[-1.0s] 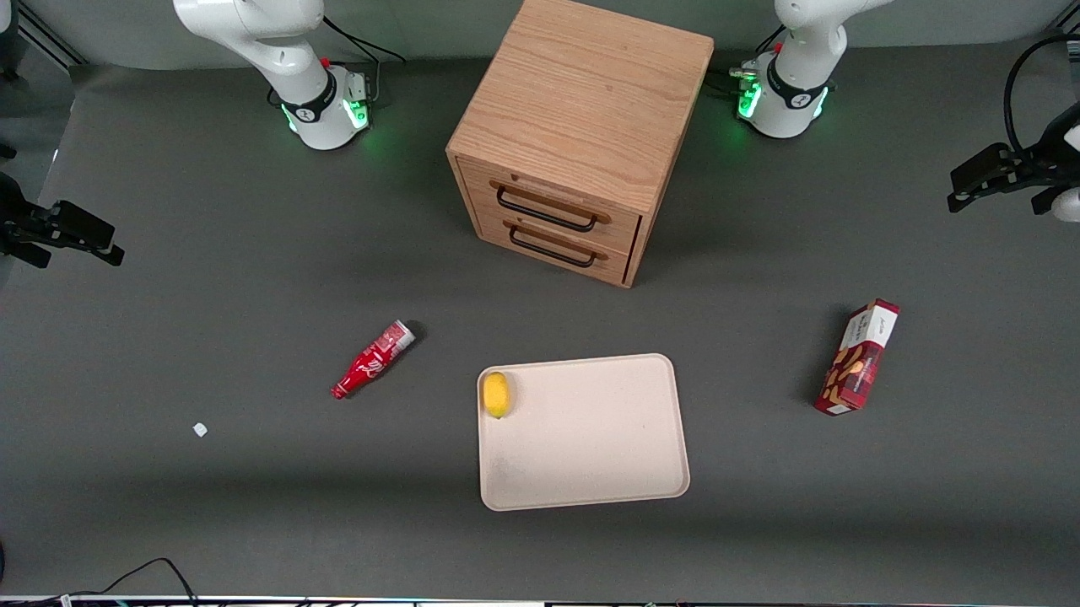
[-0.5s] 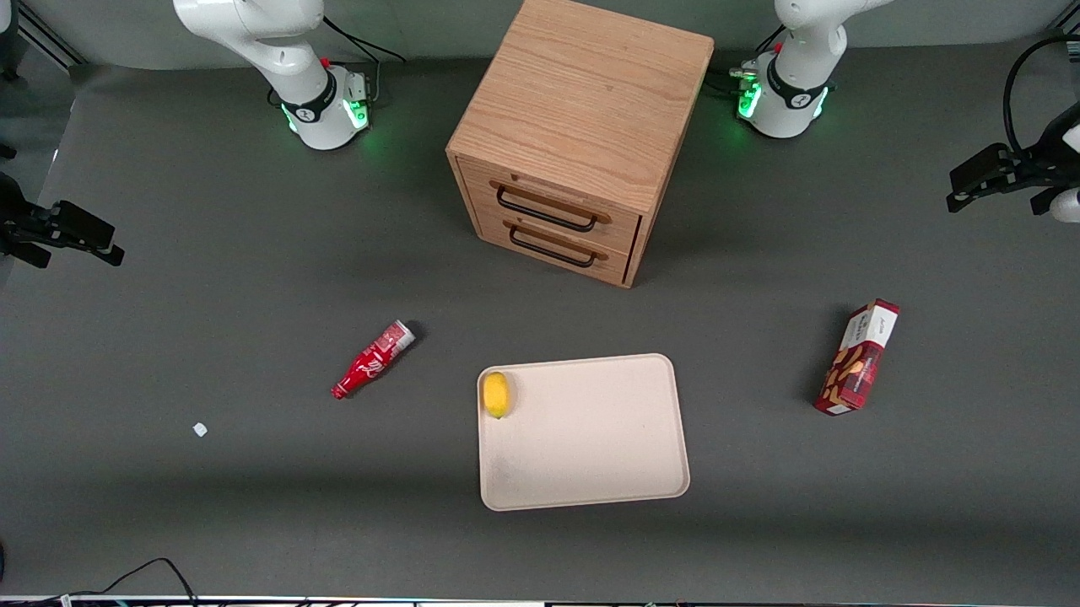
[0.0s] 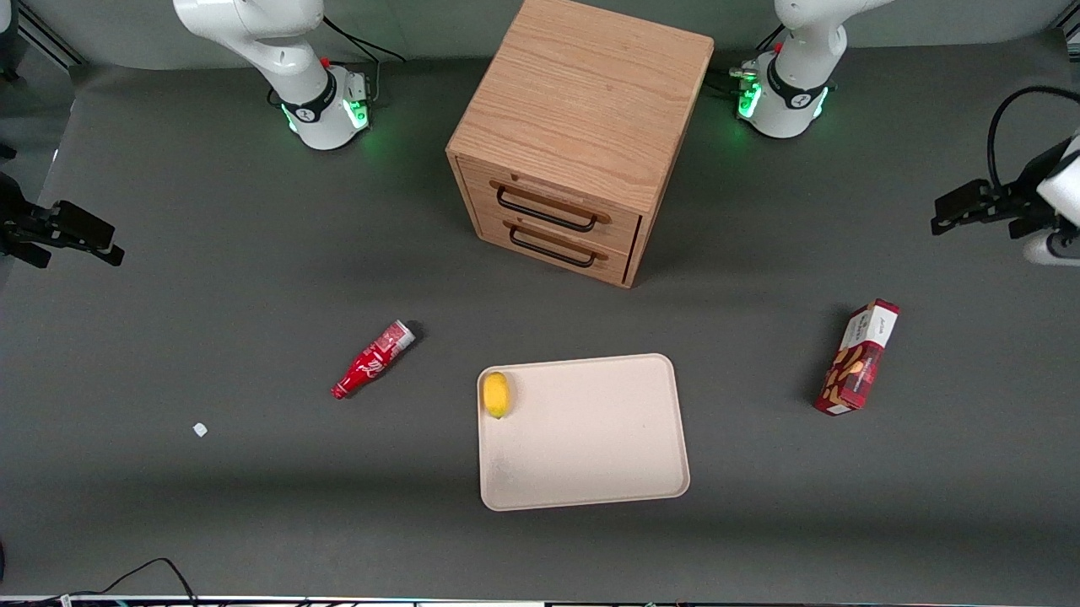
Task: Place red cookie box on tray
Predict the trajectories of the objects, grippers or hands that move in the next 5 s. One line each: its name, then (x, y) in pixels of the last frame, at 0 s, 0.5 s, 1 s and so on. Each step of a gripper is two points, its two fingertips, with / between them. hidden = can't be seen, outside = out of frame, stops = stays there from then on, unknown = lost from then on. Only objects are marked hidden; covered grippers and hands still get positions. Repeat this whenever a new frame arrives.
red cookie box: (857, 357) (857, 357) (857, 357) (857, 357) (857, 357) (857, 358) (861, 359) (869, 355) (845, 355) (780, 372) (716, 389)
gripper: (935, 230)/(1007, 233) (901, 302)/(963, 311) (853, 333)/(907, 348) (830, 342)/(880, 360) (836, 349)/(885, 368) (846, 356)/(870, 365) (852, 361)/(862, 365) (866, 354)/(876, 357) (833, 354)/(844, 355) (718, 381)/(728, 380) (665, 405)/(674, 404)

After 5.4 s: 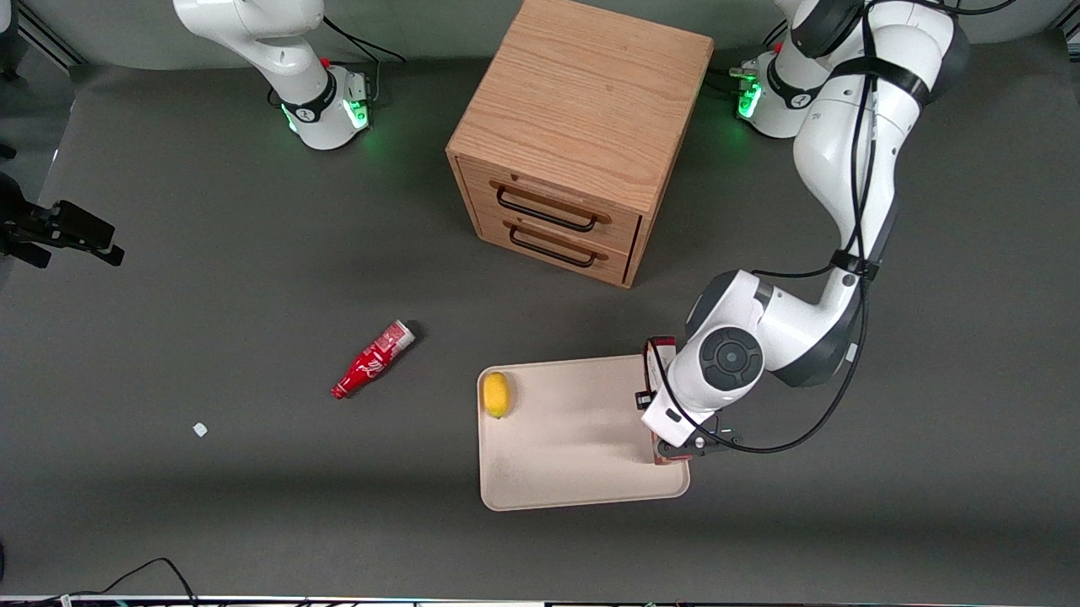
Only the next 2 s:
gripper: (661, 405)/(669, 404) (663, 413)/(672, 412) (661, 418)/(677, 416) (655, 429)/(704, 423) (724, 383)/(780, 372)

